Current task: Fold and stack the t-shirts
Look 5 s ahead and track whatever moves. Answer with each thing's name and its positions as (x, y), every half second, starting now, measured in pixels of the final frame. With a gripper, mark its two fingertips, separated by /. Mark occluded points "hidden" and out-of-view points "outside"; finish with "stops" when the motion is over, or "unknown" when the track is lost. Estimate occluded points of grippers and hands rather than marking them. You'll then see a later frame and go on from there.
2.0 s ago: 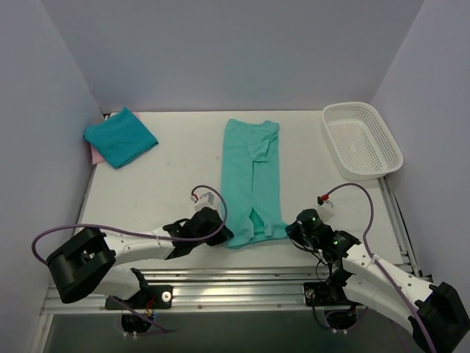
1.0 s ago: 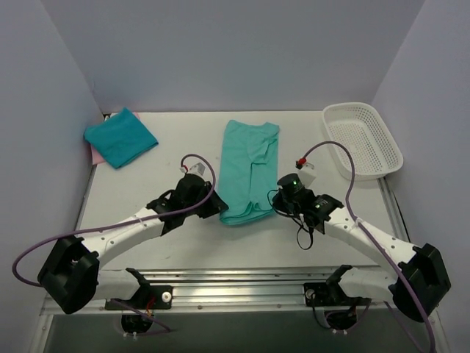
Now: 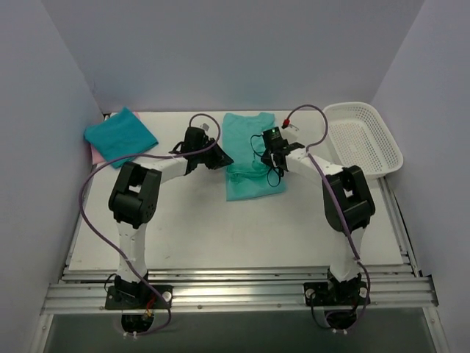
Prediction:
light turquoise t-shirt: (252, 157) (253, 153) (255, 148) (256, 147) (256, 146) (255, 144) (254, 145) (253, 145) stops
left gripper: (232, 163)/(234, 161) (231, 159)/(232, 157) (231, 157)/(233, 155) (245, 159)/(247, 157) (251, 158)/(252, 156) (243, 157)/(244, 154) (236, 156)/(238, 154) (223, 156)/(228, 152) (226, 182)/(235, 175) (244, 196)/(254, 185) (247, 189)/(254, 179)
right gripper: (261, 161)/(264, 158) (267, 152)/(275, 141) (273, 143)/(288, 123) (276, 159)/(284, 148) (267, 154)/(271, 149) (264, 148)/(268, 144) (263, 145)/(267, 139) (267, 143)/(282, 119) (277, 164)/(294, 141) (276, 183)/(292, 161) (275, 179)/(292, 157)

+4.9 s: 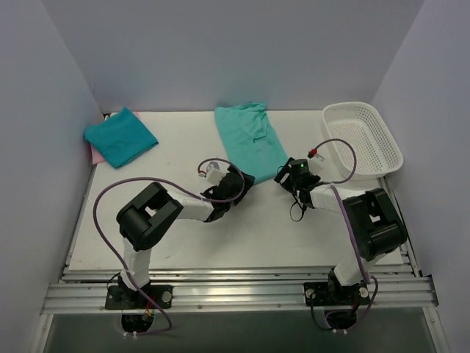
light turquoise t-shirt: (250, 143) (250, 144) (245, 151) (241, 155) (235, 160) (237, 161) (241, 175) (242, 174) (242, 167) (253, 150) (254, 146)
left gripper: (247, 189)/(255, 179) (245, 188)/(248, 184) (229, 195)/(232, 191) (222, 200)/(225, 196) (216, 205)/(218, 201) (215, 205)/(218, 201) (209, 213)/(211, 210) (210, 198)/(213, 195) (214, 174)/(216, 171) (229, 121)/(215, 103) (221, 115)/(202, 94)
right gripper: (275, 180)/(291, 158) (280, 174)/(299, 151) (274, 191)/(293, 168) (261, 200)/(279, 177) (256, 193)/(271, 174) (260, 198)/(266, 190) (261, 211)/(264, 207) (261, 205)/(264, 201) (263, 177)/(265, 174) (267, 129)/(276, 123) (269, 122)/(285, 100)

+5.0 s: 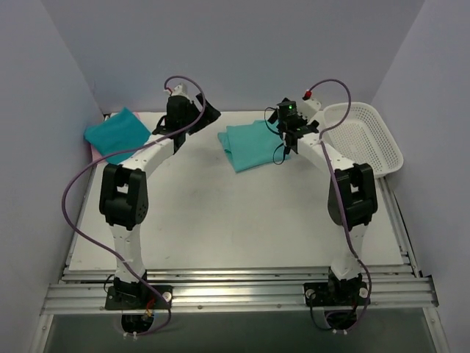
light turquoise t-shirt: (254, 146) (254, 145) (254, 144) (254, 144) (256, 145) (260, 147) (259, 147) (255, 147) (240, 152) (226, 152) (221, 153)
left gripper: (220, 115)/(201, 94) (231, 132)/(214, 113) (236, 128)/(220, 109) (240, 119)/(223, 102) (245, 124)/(230, 106) (245, 127)/(234, 115) (241, 128)/(236, 121) (237, 127)/(235, 124) (214, 141)/(210, 136) (205, 138)/(189, 124) (197, 150)/(177, 136)
right gripper: (269, 121)/(286, 99) (273, 148)/(292, 125) (275, 153)/(296, 129) (278, 156)/(300, 134) (280, 155)/(304, 132) (281, 156)/(304, 134) (281, 158)/(304, 135) (281, 159)/(303, 136) stops

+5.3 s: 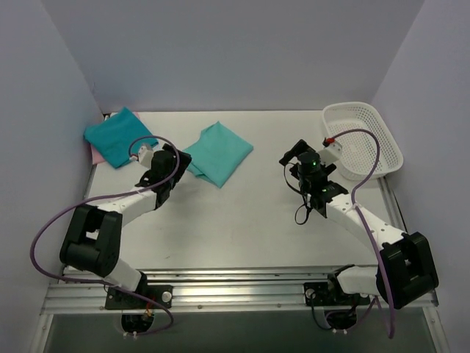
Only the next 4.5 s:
light turquoise t-shirt: (218, 154) (218, 154) (221, 150) (212, 142) (176, 132) (147, 126) (132, 135) (128, 146) stops
left gripper: (191, 157)/(169, 145) (199, 161)/(179, 152) (204, 160)/(194, 156) (191, 148)/(189, 145) (156, 126)/(154, 123) (129, 113)/(127, 110) (112, 124)/(110, 122) (107, 121)/(96, 118) (130, 143)/(111, 133) (150, 171)/(127, 152)
right gripper: (280, 163)/(302, 140) (281, 162)/(303, 140) (283, 161)/(305, 139) (284, 164)/(307, 142) (285, 163)/(309, 141) (283, 164)/(306, 141) (280, 165)/(301, 142) (278, 166)/(299, 143) (237, 174)/(256, 164) (198, 192)/(215, 192)

